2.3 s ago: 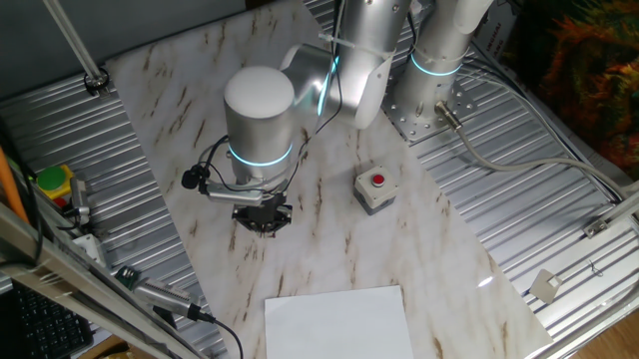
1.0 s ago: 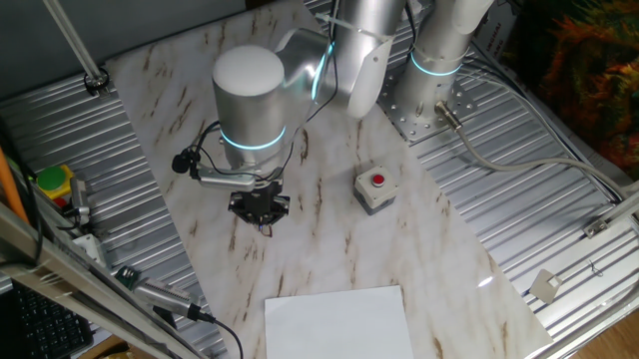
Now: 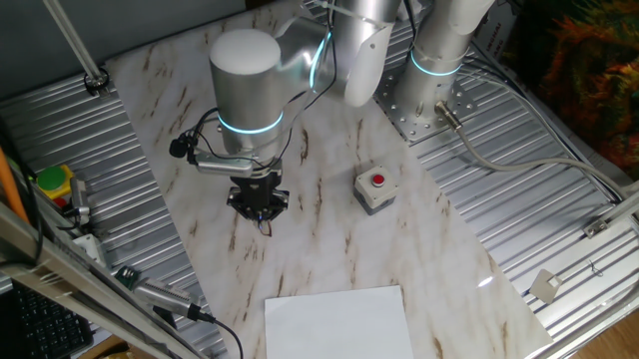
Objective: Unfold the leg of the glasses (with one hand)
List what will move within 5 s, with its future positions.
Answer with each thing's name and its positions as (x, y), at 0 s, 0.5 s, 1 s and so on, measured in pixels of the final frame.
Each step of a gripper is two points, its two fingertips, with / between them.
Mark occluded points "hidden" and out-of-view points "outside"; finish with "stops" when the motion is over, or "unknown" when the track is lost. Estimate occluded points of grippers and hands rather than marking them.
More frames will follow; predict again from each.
gripper: (262, 226)/(261, 225) (261, 223)/(260, 223) (260, 220)/(259, 220) (260, 219)/(259, 219) (259, 216)/(258, 216) stops

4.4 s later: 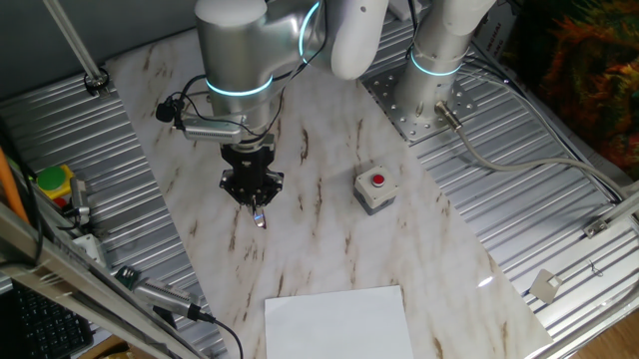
red-framed glasses: (257, 209) (257, 209) (257, 209) (257, 209) (247, 208) (235, 207) stops
gripper: (257, 212)/(256, 212) (257, 212)/(256, 212) (257, 212)/(255, 212) (257, 212)/(256, 212) (257, 213)/(255, 213) (257, 213)/(255, 213) (264, 212)/(248, 212) (260, 213)/(250, 213) (253, 217)/(249, 217) (245, 215)/(245, 215) (240, 216)/(240, 216)

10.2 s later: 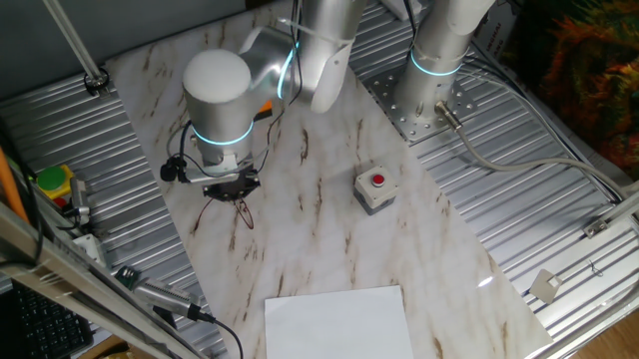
gripper: (234, 203)/(234, 203) (232, 204)/(232, 204) (230, 205)/(230, 205) (228, 206)/(228, 206) (225, 208)/(225, 208) (224, 209)/(224, 209) (225, 208)/(224, 208) (228, 205)/(221, 210) (229, 202)/(223, 206) stops

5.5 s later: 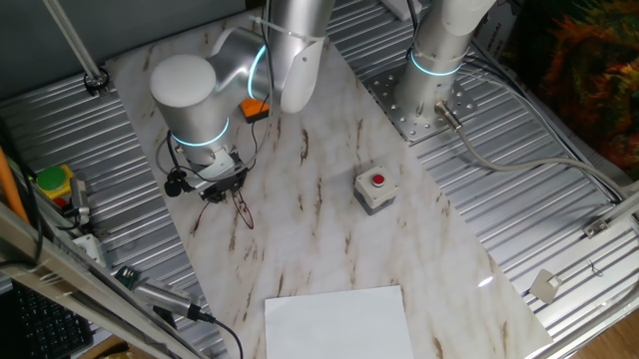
red-framed glasses: (231, 206) (231, 206) (231, 206) (231, 206) (232, 205) (232, 205) (233, 204) (236, 202) (237, 201) (238, 200) (240, 196)
gripper: (232, 197)/(226, 202) (233, 197)/(226, 202) (234, 197)/(227, 201) (235, 197)/(228, 201) (236, 197)/(229, 201) (236, 196)/(229, 200) (235, 197)/(233, 198) (235, 197)/(234, 197) (236, 194)/(236, 194) (238, 193)/(237, 193) (242, 186)/(241, 186)

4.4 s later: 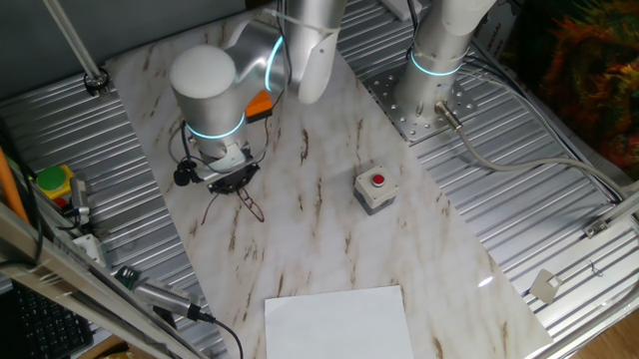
red-framed glasses: (238, 200) (240, 196) (241, 193) (245, 189) stops

